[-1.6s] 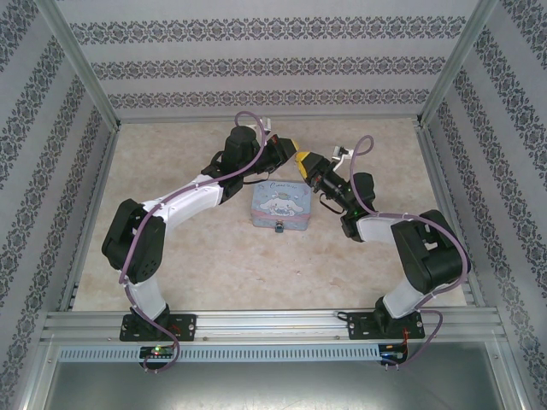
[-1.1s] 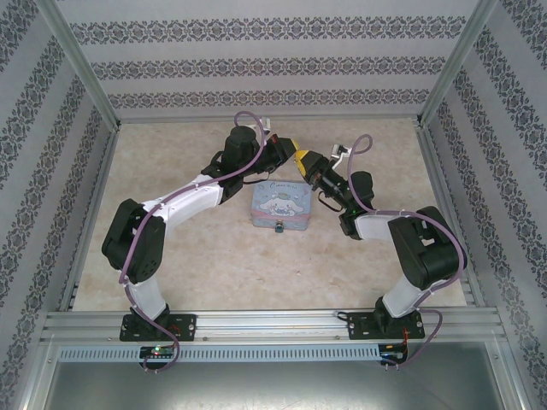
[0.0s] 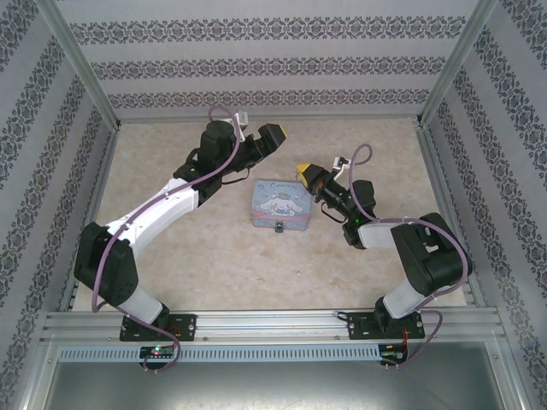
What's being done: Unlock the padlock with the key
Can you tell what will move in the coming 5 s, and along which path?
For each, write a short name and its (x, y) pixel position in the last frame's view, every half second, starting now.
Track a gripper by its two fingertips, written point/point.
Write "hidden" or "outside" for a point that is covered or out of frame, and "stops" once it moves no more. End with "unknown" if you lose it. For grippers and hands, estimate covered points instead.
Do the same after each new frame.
small silver key: (297, 165) (286, 203) (280, 226) (284, 218) (289, 201) (293, 188) (295, 187) stops
robot's left gripper: (267, 148)/(285, 134) (251, 188)/(274, 177) (246, 189)/(270, 179) (246, 190)/(270, 180) (244, 206)/(267, 196) (262, 234)/(283, 231) (270, 232)/(290, 233) (273, 228)/(292, 232) (276, 225)/(295, 229) (276, 221)/(296, 226) (279, 217)/(299, 223)
robot's right gripper: (299, 167)/(299, 167) (291, 204)/(291, 205) (281, 230)/(281, 230) (290, 215)/(290, 215) (295, 200)/(295, 201) (297, 187)/(297, 187) (297, 189)/(297, 189) stops

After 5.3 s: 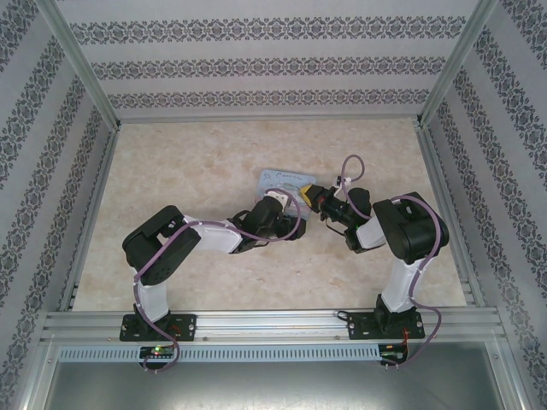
small silver key: (299, 188) (299, 188) (299, 188) (299, 188) (299, 188) (301, 190) (302, 191) (302, 196) (293, 216) (290, 225) (290, 226)
robot's left gripper: (284, 219)/(303, 224) (287, 220)/(305, 220) (287, 220)/(301, 217) (286, 220)/(294, 218) (286, 221)/(292, 219) (287, 220)/(288, 220) (284, 218)/(285, 217) (271, 212)/(271, 212) (277, 214)/(278, 213) (274, 210)/(275, 209) (276, 208)/(277, 207)
robot's right gripper: (302, 190)/(302, 190) (302, 190)/(302, 190) (302, 190)/(302, 190) (302, 190)/(302, 190) (302, 190)/(302, 190) (302, 190)/(302, 190) (303, 189)/(303, 189) (305, 199)/(305, 200) (291, 220)/(291, 220) (292, 223)/(292, 223) (291, 225)/(291, 225)

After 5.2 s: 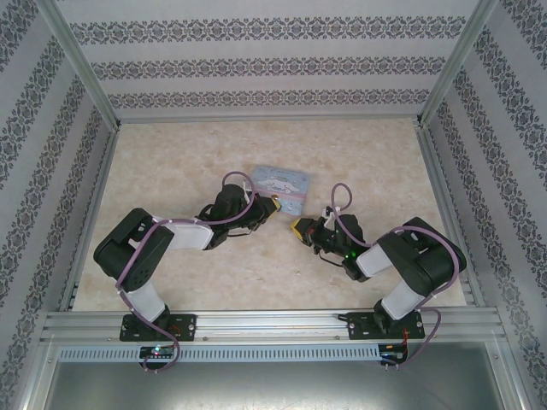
small silver key: (290, 225) (291, 219) (290, 216) (290, 213) (290, 212) (292, 216) (295, 221) (294, 217) (292, 214) stops
robot's right gripper: (292, 224)/(292, 225) (293, 221)/(293, 221) (292, 216)/(292, 217) (292, 215)/(292, 215) (292, 213)/(292, 213) (292, 213)/(292, 213) (296, 221)/(296, 222) (296, 217)/(296, 218) (294, 215)/(294, 215) stops

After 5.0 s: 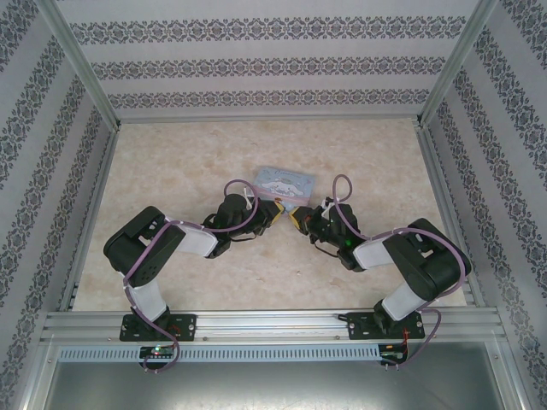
light blue cartoon tin box: (283, 190) (281, 190) (279, 190) (278, 189) (277, 189) (275, 188) (273, 188) stops
small blue padlock: (279, 203) (277, 203) (276, 202) (275, 201) (275, 200) (273, 200) (271, 199) stops
small silver key: (289, 211) (285, 213) (285, 211) (285, 209) (285, 207) (285, 206) (283, 205) (282, 204) (283, 203) (283, 200) (282, 197)
robot's left gripper: (281, 210)/(282, 209) (280, 210)/(281, 209) (279, 210)/(280, 209) (279, 209)/(280, 209) (279, 206)/(279, 205) (278, 207)/(278, 206) (276, 205)/(276, 204) (276, 205)/(276, 204) (276, 205)/(276, 204) (275, 205)/(275, 204) (275, 201)/(275, 200)
robot's right gripper: (290, 213)/(290, 213) (288, 214)/(288, 214) (287, 212)/(288, 213) (287, 212)/(287, 212) (287, 208)/(287, 209) (287, 206)/(287, 207) (284, 205)/(284, 206) (285, 205)/(285, 205) (285, 205)/(285, 205) (284, 203)/(284, 203) (284, 199)/(284, 199)

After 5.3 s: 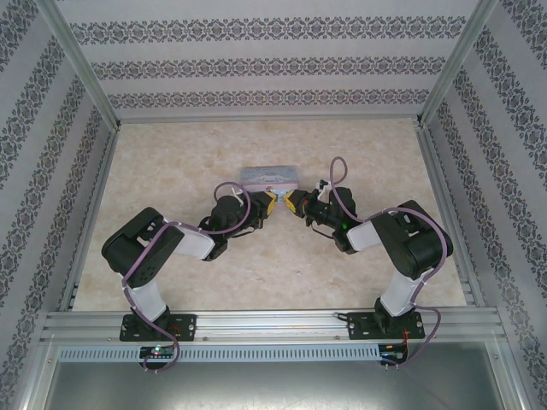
light blue cartoon tin box: (269, 184) (268, 184) (268, 183) (268, 183) (273, 184) (279, 190) (283, 191) stops
small blue padlock: (270, 193) (270, 191) (269, 190) (270, 190) (273, 197) (277, 207) (279, 211) stops
small silver key: (282, 196) (279, 193) (277, 191) (277, 193) (277, 197) (287, 205) (287, 217) hidden hidden hidden hidden
robot's left gripper: (275, 199)/(275, 198) (276, 197)/(276, 196) (275, 194)/(275, 193) (275, 196)/(275, 195) (277, 202)/(277, 202) (284, 211)/(284, 210) (281, 215)/(282, 214) stops
robot's right gripper: (285, 196)/(285, 197) (283, 193)/(283, 193) (278, 190)/(278, 190) (279, 192)/(279, 192) (278, 194)/(281, 200) (285, 199)/(294, 212) (288, 211)/(300, 216) (288, 225)/(300, 218) (289, 229)/(297, 223) (286, 227)/(293, 222) (290, 221)/(291, 220)

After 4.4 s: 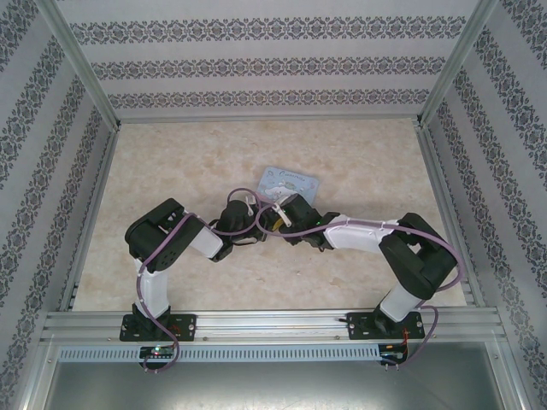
light blue cartoon tin box: (286, 194) (284, 192) (284, 191) (284, 193) (286, 194) (286, 192) (284, 191) (282, 191) (281, 189) (280, 186) (279, 180)
robot's left gripper: (283, 217)/(283, 216) (281, 215)/(282, 215) (281, 215)/(281, 215) (282, 216)/(282, 215) (282, 216)/(282, 216) (282, 216)/(283, 215) (281, 214)/(281, 214) (281, 214)/(281, 213) (282, 216)/(282, 215) (278, 224)/(283, 213) (269, 226)/(278, 209)
robot's right gripper: (286, 228)/(293, 223) (289, 221)/(292, 220) (288, 221)/(289, 221) (288, 211)/(294, 208) (286, 227)/(292, 223) (285, 225)/(291, 221) (288, 220)/(289, 219) (283, 214)/(284, 214) (283, 210)/(293, 210) (283, 207)/(293, 209) (286, 189)/(296, 193)

